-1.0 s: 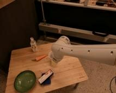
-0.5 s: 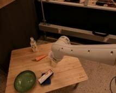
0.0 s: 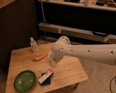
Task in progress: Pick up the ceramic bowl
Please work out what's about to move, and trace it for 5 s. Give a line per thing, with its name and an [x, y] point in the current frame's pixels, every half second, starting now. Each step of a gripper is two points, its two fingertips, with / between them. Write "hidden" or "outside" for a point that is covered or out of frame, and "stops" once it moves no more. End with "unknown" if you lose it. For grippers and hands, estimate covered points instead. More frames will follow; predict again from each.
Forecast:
robot's right gripper: [52, 65]/[59, 57] [52, 65]/[59, 57] [52, 65]/[59, 57] [51, 62]/[60, 56] [49, 59]/[57, 55] [41, 62]/[49, 56] [34, 64]/[42, 57] [30, 69]/[38, 62] [27, 74]/[34, 66] [24, 76]/[31, 68] [25, 77]/[31, 70]

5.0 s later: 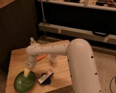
green ceramic bowl: [25, 81] [25, 81] [25, 81] [25, 81] [25, 81] [24, 82] [23, 83] [23, 84] [22, 85] [22, 84] [25, 81]
robot's right gripper: [25, 77]/[31, 70] [27, 76]/[34, 68] [27, 75]/[33, 69] [28, 76]/[34, 69] [28, 76]/[34, 69] [29, 75]/[33, 71] [28, 76]/[32, 71] [28, 76]/[31, 72] [27, 78]/[30, 73] [27, 77]/[28, 76] [30, 71]/[30, 71]

